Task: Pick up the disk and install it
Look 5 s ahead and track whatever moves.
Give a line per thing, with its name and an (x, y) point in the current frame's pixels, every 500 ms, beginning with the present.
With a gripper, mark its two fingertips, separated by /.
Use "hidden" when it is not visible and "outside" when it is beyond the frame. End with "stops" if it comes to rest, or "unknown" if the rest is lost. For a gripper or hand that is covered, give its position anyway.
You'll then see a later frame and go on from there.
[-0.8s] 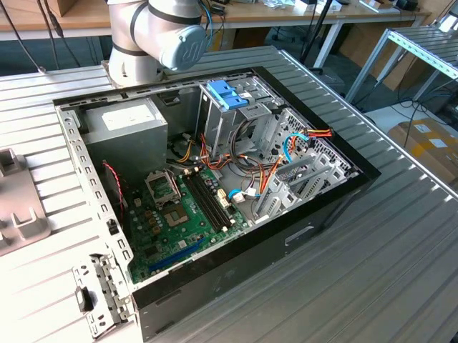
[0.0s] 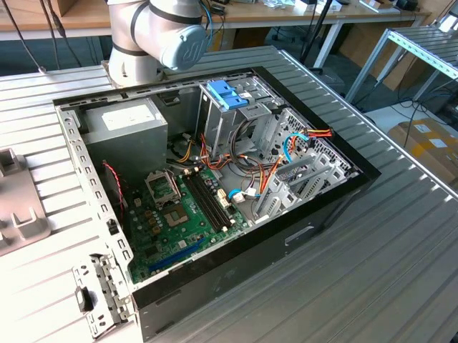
hard disk in blue caddy: hidden hidden (2, 69) (4, 59) (6, 48) (8, 45) (9, 43) (12, 40) (14, 39) (17, 38) (20, 38)

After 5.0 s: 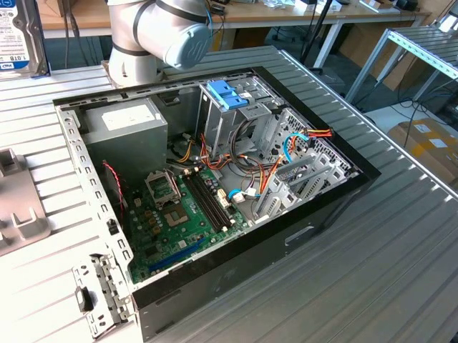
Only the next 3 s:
hard disk in blue caddy: (20, 38) (23, 37) (25, 37) (26, 38) (30, 40) (34, 42) (39, 45)
gripper: outside outside outside outside outside outside/(2, 23) (4, 15)/(10, 26)

